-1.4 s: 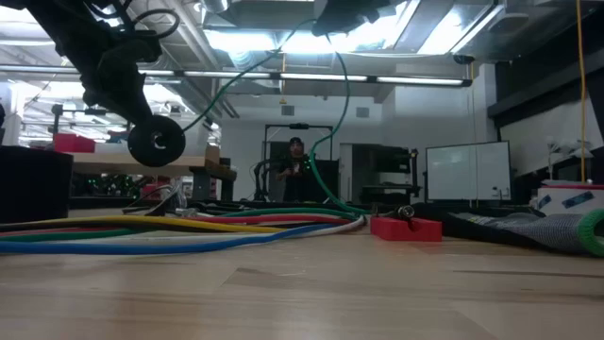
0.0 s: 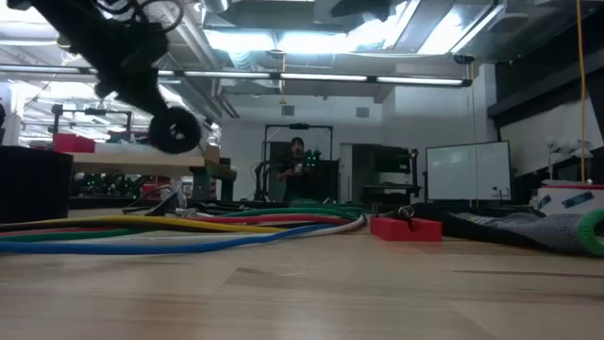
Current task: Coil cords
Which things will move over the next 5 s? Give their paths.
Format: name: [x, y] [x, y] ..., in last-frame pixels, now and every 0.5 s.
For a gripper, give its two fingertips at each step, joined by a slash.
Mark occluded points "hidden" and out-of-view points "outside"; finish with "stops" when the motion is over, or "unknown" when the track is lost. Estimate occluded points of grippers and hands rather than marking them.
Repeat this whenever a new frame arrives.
black spool: [175, 130] [212, 116] [227, 88] [215, 18] [229, 5] [253, 27] [279, 57] [290, 56] [289, 35] [289, 15] [290, 10]
green cord: [297, 201] [283, 187] [288, 178] [295, 151] [312, 137] [317, 143] [318, 152] [320, 151] [323, 144] [327, 137] [327, 130]
robot's left gripper: [172, 118]/[172, 118] [208, 107]/[208, 107] [225, 85]/[225, 85] [218, 43]/[218, 43] [234, 20]/[234, 20] [272, 39]/[272, 39] [308, 50]/[308, 50] [267, 50]/[267, 50] [275, 45]/[275, 45] [289, 8]/[289, 8] [290, 6]/[290, 6]
robot's right gripper: outside/[334, 15] outside [391, 0]/[390, 23] [373, 62]/[376, 81] [349, 75]/[354, 94] [340, 4]/[336, 32] [342, 19]/[339, 45] [342, 20]/[339, 47] [344, 33]/[342, 59] outside/[325, 32] outside/[316, 11]

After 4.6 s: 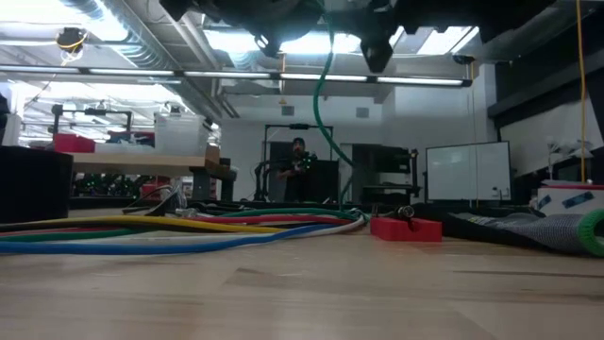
black spool: [289, 10] [291, 10] [293, 9] [301, 8] [301, 7] [300, 6] [307, 12] [372, 13] [398, 21] [393, 33] [387, 30]
green cord: [327, 135] [327, 128] [326, 127] [331, 121] [332, 119] [333, 118] [346, 126] [377, 132] [393, 138] [396, 143] [389, 144]
robot's left gripper: [289, 8]/[289, 8] [292, 4]/[292, 4] [293, 2]/[293, 2] outside [300, 2]/outside [309, 5]/outside outside outside [344, 60]/[345, 55] [370, 79]/[371, 75] [367, 85]/[373, 73]
robot's right gripper: outside/[324, 23] outside/[312, 8] outside/[307, 9] outside/[308, 0] outside outside [312, 9]/[312, 10] [376, 3]/[376, 3] [413, 12]/[413, 12] [394, 32]/[394, 32] [393, 31]/[393, 31]

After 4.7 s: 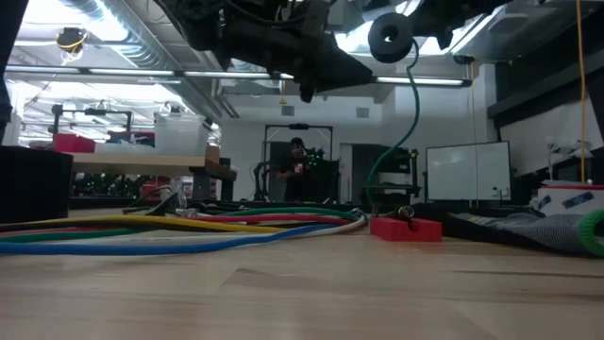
black spool: [390, 38] [384, 25] [379, 13] [374, 1] hidden hidden hidden hidden hidden hidden [389, 33]
green cord: [396, 144] [383, 144] [371, 143] [358, 142] [368, 139] [378, 136] [388, 133] [389, 133] [385, 133] [363, 133] [321, 127]
robot's left gripper: [369, 80]/[371, 76] [369, 83]/[377, 66] [371, 78]/[379, 67] [369, 79]/[377, 70] [368, 79]/[376, 72] [364, 84]/[372, 78] [371, 101]/[378, 96] [379, 94]/[385, 90] [384, 90]/[384, 90] [348, 110]/[348, 110] [309, 89]/[310, 89]
robot's right gripper: [394, 32]/[394, 32] [390, 21]/[390, 21] outside outside outside outside outside outside outside outside [389, 32]/[389, 32]

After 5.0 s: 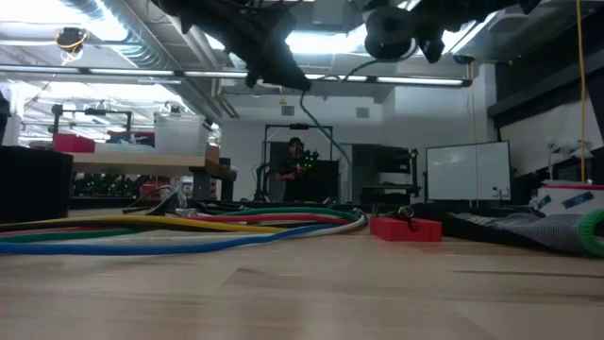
black spool: [389, 33] [386, 57] [384, 80] [378, 79] [389, 97] [377, 99] [348, 92] [336, 58] [336, 17] [353, 14] [379, 59]
green cord: [321, 127] [314, 129] [308, 130] [307, 134] [321, 135] [344, 141] [359, 144] [378, 143] [391, 142] [379, 144] [379, 144]
robot's left gripper: [309, 89]/[310, 89] [313, 69]/[313, 69] [299, 95]/[299, 95] [296, 101]/[296, 101] [293, 77]/[293, 77] [310, 42]/[310, 42] [327, 32]/[327, 32] [337, 25]/[337, 25] [339, 52]/[339, 52] [324, 77]/[324, 77] [320, 85]/[320, 85]
robot's right gripper: [389, 32]/[389, 32] [390, 70]/[390, 70] [382, 78]/[382, 78] [374, 71]/[374, 71] [394, 97]/[394, 97] [380, 88]/[380, 88] [352, 89]/[352, 89] [344, 55]/[344, 55] [337, 19]/[337, 19] [360, 16]/[360, 16] [382, 57]/[382, 58]

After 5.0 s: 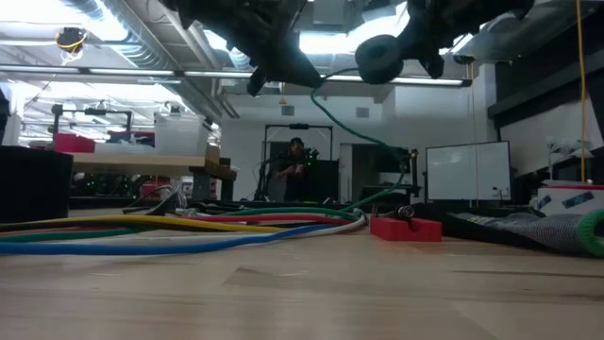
black spool: [379, 59] [372, 81] [350, 96] [336, 88] [331, 95] [329, 97] [323, 84] [318, 69] [320, 45] [328, 20] [332, 13]
green cord: [379, 144] [368, 144] [372, 150] [373, 151] [372, 153] [370, 154] [375, 152] [368, 148] [322, 133] [308, 119] [322, 118]
robot's left gripper: [320, 85]/[320, 85] [328, 69]/[328, 69] [329, 68]/[329, 68] [328, 69]/[328, 69] [328, 70]/[328, 70] [325, 74]/[325, 74] [333, 59]/[333, 59] [336, 55]/[336, 55] [325, 77]/[330, 69] [312, 94]/[317, 87] [315, 91]/[321, 81]
robot's right gripper: [382, 57]/[382, 58] [375, 79]/[375, 79] [355, 96]/[355, 97] [345, 83]/[345, 83] [336, 91]/[336, 91] [337, 93]/[337, 93] [332, 83]/[333, 83] [327, 64]/[327, 64] [324, 45]/[324, 45] [337, 21]/[337, 21] [340, 15]/[340, 15]

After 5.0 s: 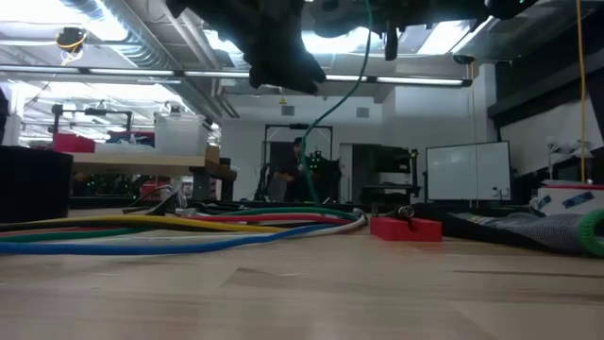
black spool: [332, 13] [330, 11] [331, 11] [330, 7] [338, 1] [354, 9] [363, 41] [357, 50] [346, 69] [322, 83] [317, 69]
green cord: [322, 118] [335, 134] [332, 129] [333, 127] [317, 130] [300, 128] [270, 118] [272, 114] [293, 110] [302, 124] [293, 123]
robot's left gripper: [315, 91]/[321, 81] [329, 135]/[338, 131] [318, 137]/[328, 137] [319, 136]/[328, 136] [313, 146]/[313, 146] [299, 141]/[299, 141] [275, 118]/[275, 118] [283, 117]/[283, 117] [314, 82]/[314, 82] [323, 70]/[323, 70] [321, 70]/[325, 65]
robot's right gripper: [340, 15]/[340, 15] [340, 10]/[340, 10] [340, 9]/[340, 9] [340, 1]/[340, 1] outside [356, 3]/[356, 3] [367, 50]/[367, 50] [360, 46]/[360, 47] [352, 69]/[352, 69] [328, 82]/[328, 82] [329, 58]/[329, 58]

